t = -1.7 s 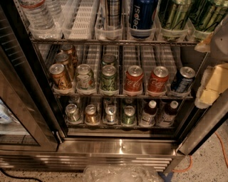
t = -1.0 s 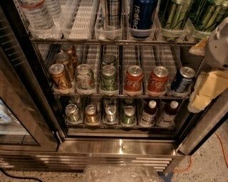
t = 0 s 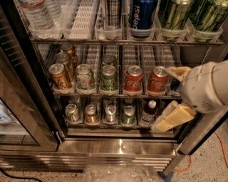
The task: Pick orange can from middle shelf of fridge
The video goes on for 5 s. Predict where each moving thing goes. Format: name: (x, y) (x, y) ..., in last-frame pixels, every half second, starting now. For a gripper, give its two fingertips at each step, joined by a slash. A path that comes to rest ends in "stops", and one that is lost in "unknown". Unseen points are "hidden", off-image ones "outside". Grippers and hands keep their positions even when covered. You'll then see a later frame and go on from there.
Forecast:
robot gripper with yellow fingers: (153, 130)/(166, 70) (140, 129)/(157, 72) (134, 128)/(154, 73) (125, 127)/(149, 76) (116, 121)/(147, 81) (118, 117)/(156, 90) (123, 117)/(164, 98) (122, 119)/(164, 101) (113, 134)/(155, 114) (88, 148)/(132, 118) (70, 156)/(115, 118)

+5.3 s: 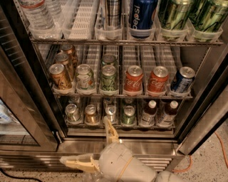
robot gripper with yellow fingers: (61, 160)/(105, 117) (58, 156)/(102, 112) (56, 146)/(99, 105) (54, 134)/(96, 96) (50, 124)/(91, 88) (44, 122)/(88, 88) (38, 119)/(84, 87) (38, 118)/(84, 87) (40, 116)/(85, 87) (37, 114)/(83, 86) (34, 113)/(81, 85)

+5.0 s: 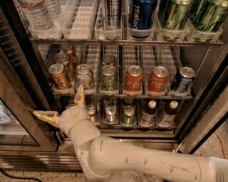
white and green soda can: (85, 78) (85, 78) (85, 78) (85, 78) (86, 77) (86, 76) (87, 72) (87, 72) (87, 73) (86, 74) (86, 76)
robot gripper with yellow fingers: (34, 113)/(81, 85) (37, 109)/(78, 85) (40, 105)/(74, 86) (45, 101)/(70, 87) (49, 98)/(75, 84) (53, 94)/(79, 80) (55, 90)/(79, 76) (52, 86)/(76, 72) (48, 82)/(73, 68) (48, 81)/(72, 69) (48, 81)/(71, 69)

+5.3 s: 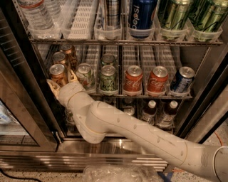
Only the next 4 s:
orange LaCroix can: (60, 77) (60, 77) (59, 77) (58, 76) (54, 70) (54, 72) (55, 78) (61, 89) (73, 99)
orange LaCroix can: (62, 65) (63, 65) (63, 65) (63, 64) (63, 65) (62, 71) hidden (60, 77) (60, 77)
orange LaCroix can: (69, 57) (69, 57) (69, 57) (69, 57) (69, 57) (67, 60) (65, 66) stops
robot gripper with yellow fingers: (47, 80)/(70, 69) (47, 80)/(69, 69) (47, 80)/(68, 69) (47, 79)/(66, 68) (43, 74)/(64, 63) (41, 77)/(62, 63) (41, 84)/(62, 68) (46, 95)/(70, 78) (58, 105)/(83, 89)

